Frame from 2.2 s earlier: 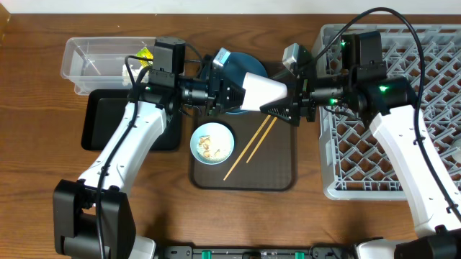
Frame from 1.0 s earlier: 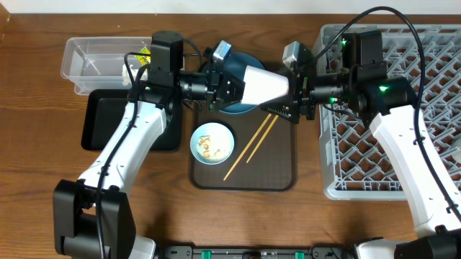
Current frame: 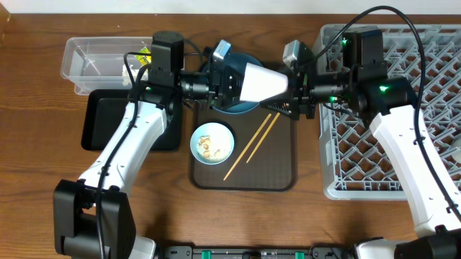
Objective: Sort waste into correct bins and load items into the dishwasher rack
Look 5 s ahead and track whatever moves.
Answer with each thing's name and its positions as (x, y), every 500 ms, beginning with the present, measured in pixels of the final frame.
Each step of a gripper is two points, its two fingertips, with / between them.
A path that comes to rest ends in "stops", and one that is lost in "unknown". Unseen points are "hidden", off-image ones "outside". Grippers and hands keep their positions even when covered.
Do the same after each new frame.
white cup: (264, 83) (293, 85) (380, 67) (447, 99) (456, 124) (453, 129) (449, 131) stops
robot's left gripper: (254, 93)/(258, 85) (213, 120)/(234, 109) (161, 111)/(191, 102) (159, 111)/(189, 102) (159, 114)/(189, 105) (159, 114)/(189, 105) (159, 114)/(189, 105) (158, 115)/(190, 106) (148, 129)/(183, 118) (142, 136)/(178, 125) (142, 137)/(178, 126)
robot's right gripper: (262, 101)/(267, 81) (289, 102)/(303, 92) (382, 73)/(404, 77) (458, 101)/outside (456, 123)/outside (454, 124)/outside (449, 123)/outside (445, 118)/outside (404, 65)/(430, 78) (293, 51)/(320, 48) (256, 76)/(276, 72)

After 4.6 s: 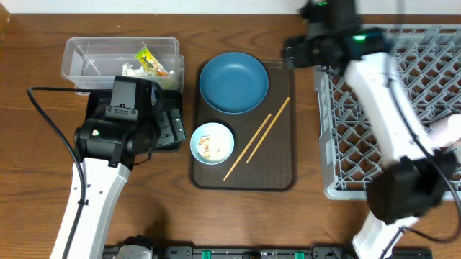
dark blue plate: (234, 83) (234, 83) (234, 83) (236, 83) (286, 65) (378, 31) (434, 10) hidden (459, 53) (455, 53) (452, 52)
robot's right gripper: (278, 55)/(304, 51) (257, 79)/(276, 76) (264, 82)/(269, 82) (266, 80)/(266, 80) (306, 37)/(306, 37) outside outside outside outside outside outside

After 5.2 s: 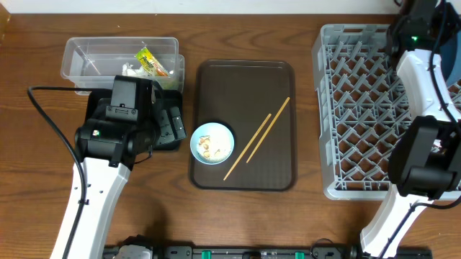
dark blue plate: (450, 52) (442, 53) hidden hidden (437, 53) stops
small light blue bowl: (212, 143) (212, 143) (212, 143) (212, 143) (212, 143) (212, 143) (212, 143) (212, 143) (211, 144) (209, 143) (201, 136)
rice and food scraps: (212, 146) (212, 146) (212, 146) (212, 146) (212, 146) (212, 146) (212, 146) (212, 146) (211, 147) (209, 146) (200, 139)
robot's left gripper: (142, 134)/(178, 123) (142, 134)/(178, 123) (142, 134)/(178, 123) (146, 125)/(180, 115) (193, 126)/(226, 127) (217, 142)/(244, 147) (225, 149)/(237, 152) (229, 151)/(232, 151) (229, 150)/(230, 150) (229, 147)/(230, 147) (221, 138)/(222, 138)
robot's right gripper: outside (444, 45)/(457, 37) (423, 36)/(454, 28) (356, 71)/(391, 67) (341, 86)/(371, 85) stops

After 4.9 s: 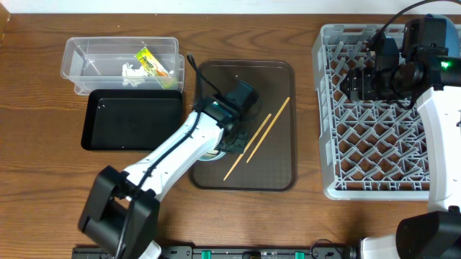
small light blue bowl: (208, 140) (170, 123) (151, 115) (144, 113) (140, 110) (141, 108) (147, 103) (153, 98) (149, 93) (138, 89) (162, 96)
rice and food scraps: (208, 142) (168, 127) (146, 123) (138, 128) stops
robot's left gripper: (227, 143)/(227, 143) (183, 112)/(184, 112) (158, 106)/(159, 106) (137, 99)/(137, 99) (133, 99)/(133, 98) (132, 98)/(132, 97) (131, 96)/(131, 96) (148, 101)/(149, 100) (147, 84)/(147, 84) (133, 81)/(133, 81) (155, 83)/(155, 83)

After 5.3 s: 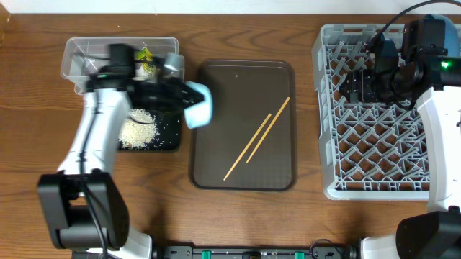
small light blue bowl: (198, 105) (220, 117) (223, 120) (225, 123) (227, 120) (226, 121) (227, 121) (229, 119) hidden hidden (406, 33)
robot's left gripper: (205, 100)/(205, 100) (240, 121)/(241, 121) (236, 122)/(241, 123) (229, 123)/(244, 127) (170, 124)/(194, 122) (137, 134)/(163, 126) stops
robot's right gripper: (340, 89)/(367, 89) (340, 89)/(367, 89) (340, 89)/(367, 89) (340, 89)/(367, 89) (317, 86)/(341, 82) (256, 95)/(278, 87) (240, 118)/(253, 115) (246, 116)/(246, 116) (293, 60)/(293, 60) (395, 20)/(395, 20) (417, 33)/(417, 33)

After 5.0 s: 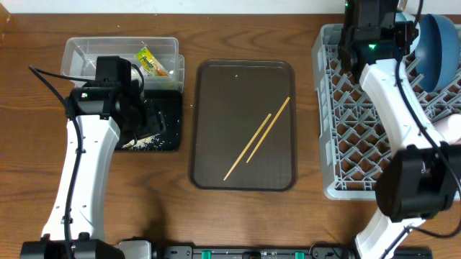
small light blue bowl: (406, 33) (394, 51) (387, 55) (371, 63) hidden (367, 69) stops
robot's right gripper: (417, 33)/(417, 33) (404, 46)/(404, 46) (395, 47)/(395, 47) (363, 54)/(374, 49) (346, 60)/(371, 52) (281, 74)/(303, 71) (253, 121)/(273, 123) (258, 132)/(274, 134) (261, 136)/(276, 138) (265, 138)/(272, 140) (269, 139)/(269, 139)

